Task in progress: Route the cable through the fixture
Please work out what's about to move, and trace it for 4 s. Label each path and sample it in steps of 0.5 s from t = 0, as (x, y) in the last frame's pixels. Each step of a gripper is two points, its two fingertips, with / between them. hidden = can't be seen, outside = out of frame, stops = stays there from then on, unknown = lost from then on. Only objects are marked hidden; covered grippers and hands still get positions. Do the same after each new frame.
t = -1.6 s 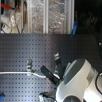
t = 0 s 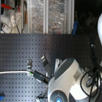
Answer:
robot's right gripper: (55, 76)/(55, 75) (55, 75)/(55, 74) (52, 74)/(52, 73) (52, 73)/(53, 72) (52, 69)/(53, 68) (52, 69)/(52, 68) (52, 69)/(53, 68) (50, 69)/(50, 69) (51, 70)/(51, 69)

